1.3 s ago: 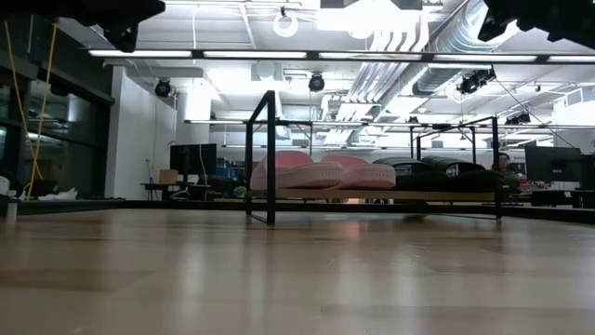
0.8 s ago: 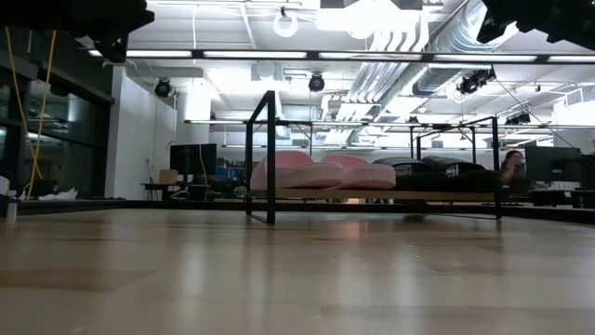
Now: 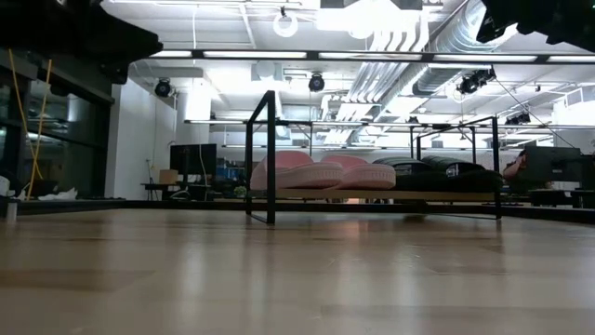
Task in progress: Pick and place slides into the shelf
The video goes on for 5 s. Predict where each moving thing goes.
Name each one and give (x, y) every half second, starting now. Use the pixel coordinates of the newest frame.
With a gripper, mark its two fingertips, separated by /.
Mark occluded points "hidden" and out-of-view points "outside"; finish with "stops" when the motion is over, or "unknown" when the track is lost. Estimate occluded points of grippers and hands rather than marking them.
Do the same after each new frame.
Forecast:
robot's left gripper: (166, 33)/(163, 26) (174, 47)/(170, 40) (174, 48)/(170, 42) (174, 56)/(170, 50) (172, 71)/(168, 66) (172, 85)/(169, 81) (172, 87)/(168, 83) (171, 98)/(168, 96) (166, 112)/(164, 110) stops
robot's right gripper: outside outside outside (472, 3)/(471, 4) (463, 23)/(462, 24) (453, 78)/(452, 78) (455, 116)/(454, 116) (456, 131)/(455, 131) stops

